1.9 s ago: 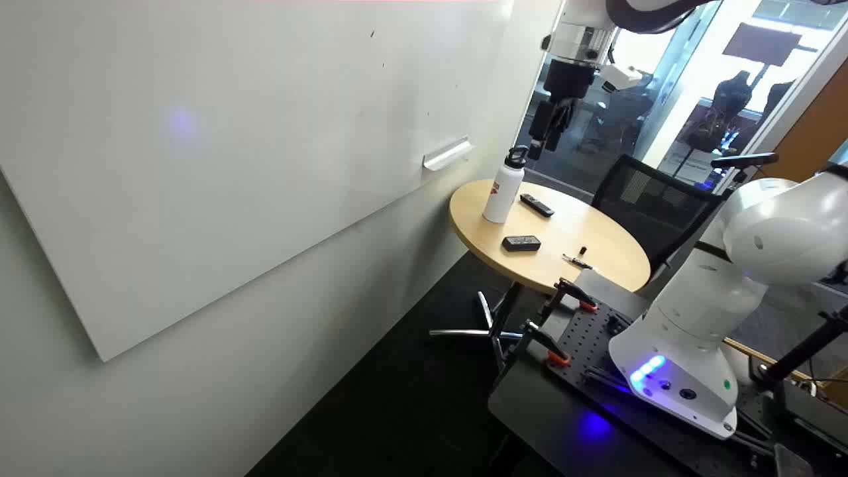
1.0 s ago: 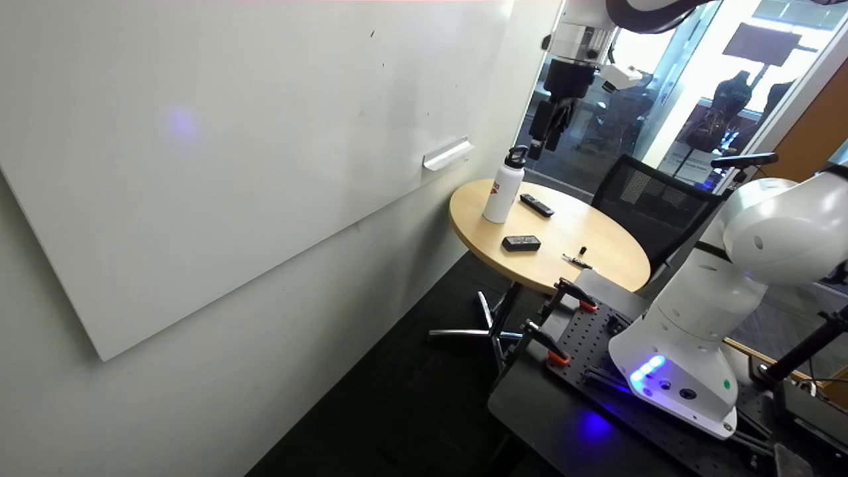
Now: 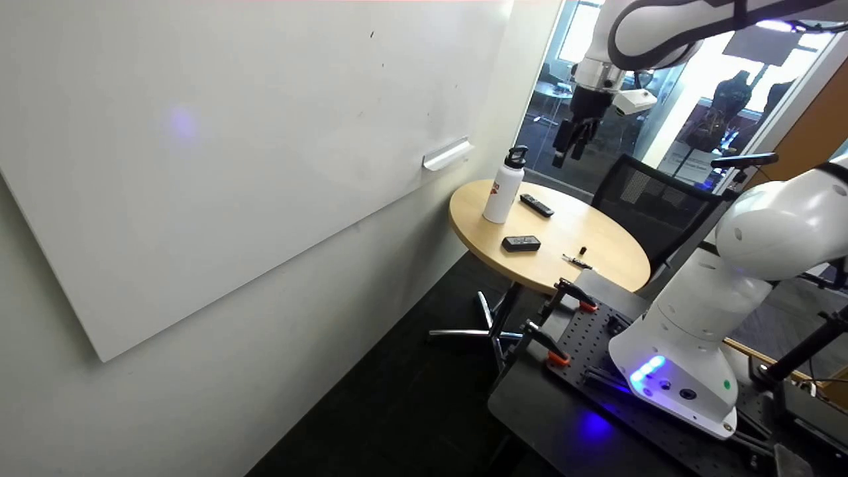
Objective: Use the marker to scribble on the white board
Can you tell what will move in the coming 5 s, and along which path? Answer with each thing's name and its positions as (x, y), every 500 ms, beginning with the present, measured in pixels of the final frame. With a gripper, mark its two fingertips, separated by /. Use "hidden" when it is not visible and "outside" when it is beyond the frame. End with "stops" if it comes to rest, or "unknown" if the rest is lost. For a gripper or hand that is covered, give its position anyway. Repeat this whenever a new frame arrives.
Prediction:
gripper: (573, 158)/(556, 165) (594, 184)/(578, 191) (593, 186)/(577, 193) (610, 191)/(600, 202) (615, 220)/(606, 230) (614, 221)/(605, 232) (607, 227)/(596, 238) (606, 240)/(596, 251) (604, 240)/(594, 251) (599, 244)/(591, 256) (598, 253)/(591, 266)

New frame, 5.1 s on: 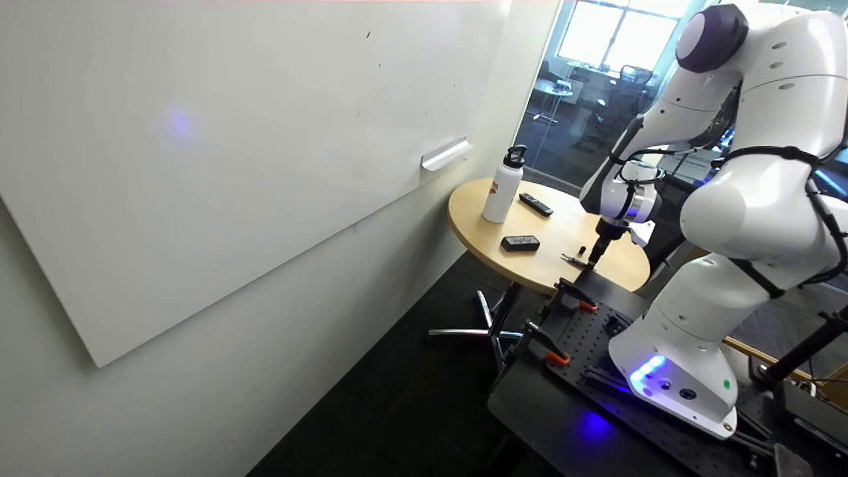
marker: (576, 261) (577, 261) (579, 261) (584, 259) (592, 242) (591, 223) (585, 202) (575, 177) (565, 153) (553, 136) (539, 123)
gripper: (598, 255)/(591, 268) (597, 258)/(591, 270) (592, 264)/(590, 269) (594, 263)/(593, 266) (605, 245)/(604, 249) (599, 215)/(597, 219) (600, 212)/(598, 216) (590, 189)/(589, 194) (571, 155)/(569, 160) (567, 147)/(565, 151) (546, 130)/(545, 135)

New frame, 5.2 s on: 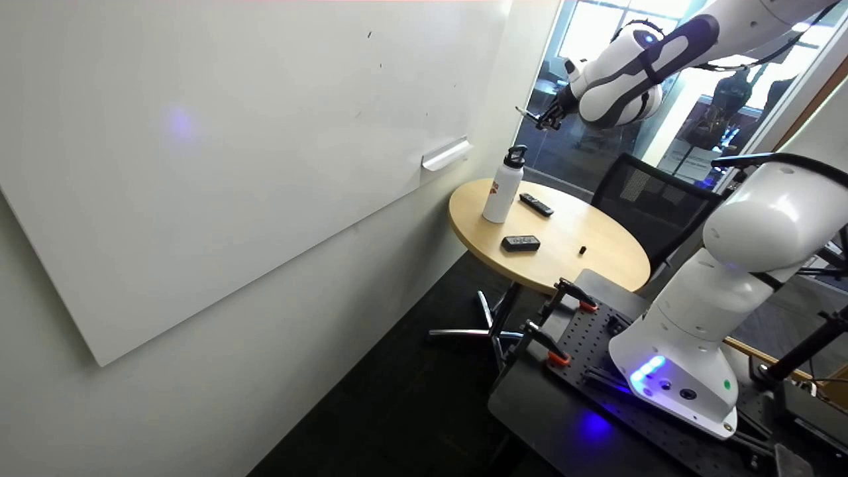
marker: (534, 118) (535, 83) (522, 73) (513, 62) (509, 55) (505, 49) (499, 50) (486, 50) (476, 50) (475, 52) (472, 61)
gripper: (541, 121)/(539, 126) (546, 83)/(545, 89) (530, 74)/(528, 81) (527, 66)/(525, 73) (523, 45)/(520, 53) (519, 50)/(517, 58) (515, 52)/(513, 60) (496, 53)/(494, 60) (492, 51)/(490, 59) (491, 52)/(489, 59) (488, 64)/(486, 71)

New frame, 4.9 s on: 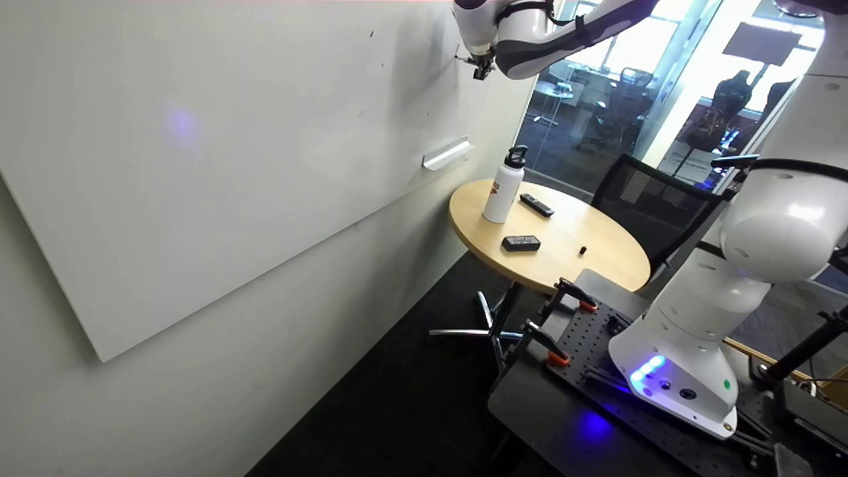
marker: (472, 61) (473, 62) (480, 53) (482, 55) (485, 56) (484, 65) (484, 71) (487, 60) (482, 71) (502, 67) (546, 89)
gripper: (488, 62)/(486, 69) (491, 62)/(489, 69) (496, 56)/(494, 63) (493, 74)/(491, 80) (500, 60)/(497, 66) (499, 71)/(496, 77) (500, 73)/(497, 79) (503, 61)/(500, 68) (497, 73)/(495, 79) (516, 67)/(514, 73) (558, 86)/(559, 93)

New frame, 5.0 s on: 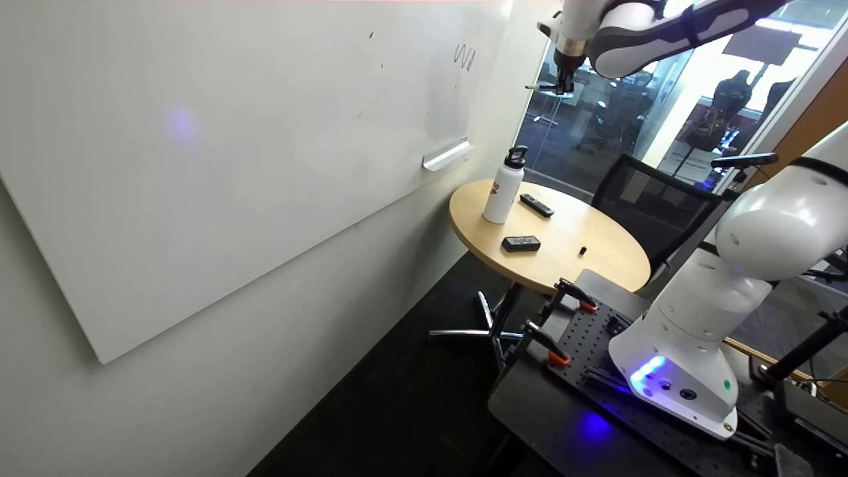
marker: (546, 89) (563, 95) (572, 117) (584, 161) (583, 190) (581, 195) (584, 208) (577, 227) (574, 242) (570, 245) (567, 250)
gripper: (558, 86)/(559, 93) (567, 93)/(568, 99) (577, 113)/(579, 118) (592, 167)/(595, 172) (585, 194)/(588, 198) (586, 196)/(589, 200) (596, 207)/(598, 211) (585, 232)/(585, 235) (585, 248)/(584, 250) (583, 242)/(582, 247) (588, 218)/(586, 233)

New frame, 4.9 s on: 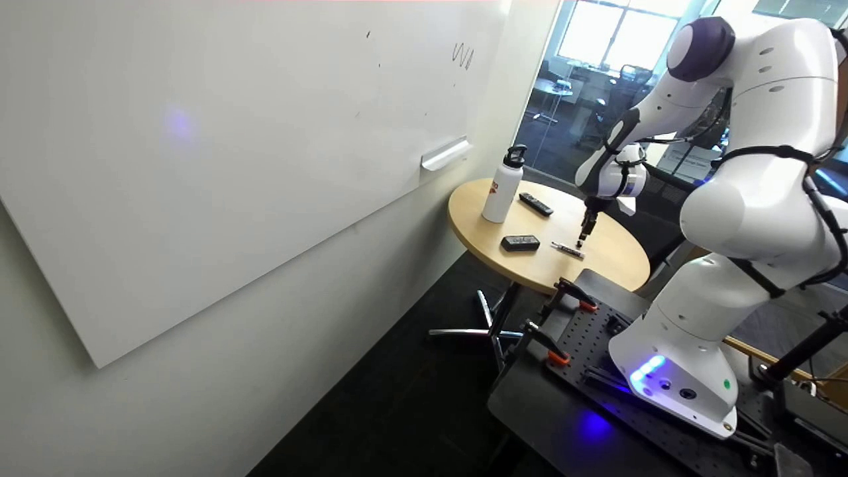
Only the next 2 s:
gripper: (585, 226)/(583, 238) (597, 203)/(597, 219) (604, 194)/(607, 211) stops

